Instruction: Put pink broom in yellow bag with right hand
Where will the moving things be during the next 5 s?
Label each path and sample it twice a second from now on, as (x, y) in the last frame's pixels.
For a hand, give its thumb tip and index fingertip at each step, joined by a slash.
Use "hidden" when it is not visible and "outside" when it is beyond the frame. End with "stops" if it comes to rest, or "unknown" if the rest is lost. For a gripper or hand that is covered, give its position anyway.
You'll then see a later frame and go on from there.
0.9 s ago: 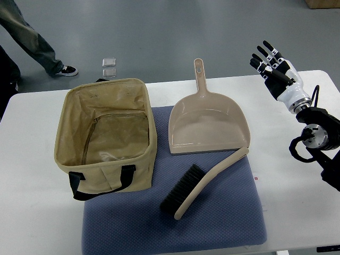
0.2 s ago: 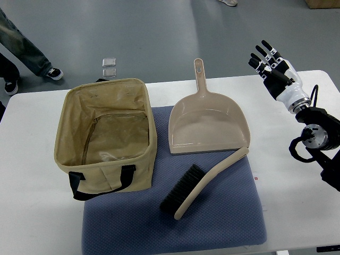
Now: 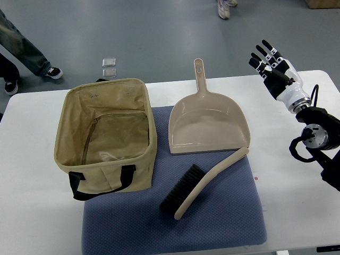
pink hand broom with black bristles: (201, 184) (201, 184) (201, 184) (201, 184) (201, 184) (201, 184) (201, 184) (201, 184) (200, 181) (205, 137) (201, 67)
white and black robot hand: (260, 67)/(250, 61) (259, 62)/(249, 55) (254, 54)/(238, 46) (225, 78)/(217, 59) (215, 125)/(193, 81) (227, 170)/(191, 144) (228, 170)/(201, 154) (228, 169)/(211, 163) (227, 163)/(214, 160) (232, 116)/(221, 111) (234, 41)/(222, 36)

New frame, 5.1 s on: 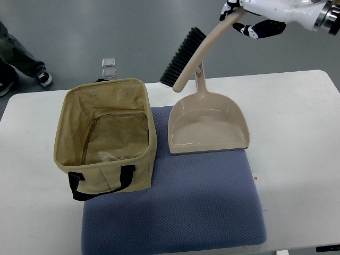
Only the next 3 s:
pink hand broom with black bristles: (199, 52) (119, 73) (116, 97) (126, 114) stops
white and black robot hand: (233, 25)/(220, 20) (150, 38)/(135, 34) (140, 63)/(125, 59) (153, 65)/(120, 38) (206, 27)/(213, 0) (265, 44)/(257, 39) (265, 61)/(254, 55)

